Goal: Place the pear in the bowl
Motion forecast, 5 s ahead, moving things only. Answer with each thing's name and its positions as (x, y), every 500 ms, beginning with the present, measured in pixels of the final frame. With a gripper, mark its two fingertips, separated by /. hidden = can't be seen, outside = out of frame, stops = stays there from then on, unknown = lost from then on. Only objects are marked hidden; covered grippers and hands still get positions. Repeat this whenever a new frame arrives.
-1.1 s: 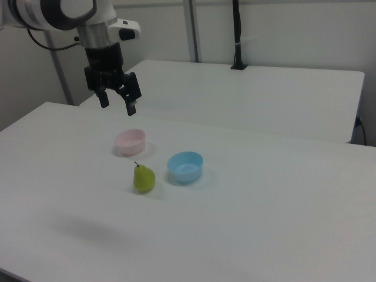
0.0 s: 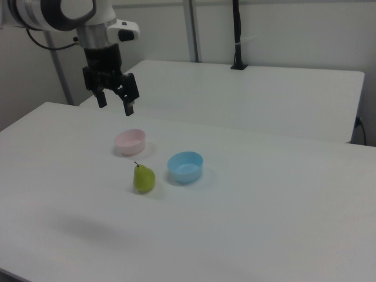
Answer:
green pear: (144, 179) (144, 179) (144, 179) (144, 178) (144, 178) (137, 154) (128, 126) (128, 129) (128, 134) stops
gripper: (130, 114)/(105, 107) (128, 121)/(104, 115) (141, 150)/(118, 146) (155, 170)/(132, 170) (155, 179)/(136, 179) (153, 170)/(136, 170) (137, 128)/(121, 126) (130, 122)/(116, 119) (133, 138)/(120, 135) (135, 123)/(117, 118) (132, 112)/(114, 105)

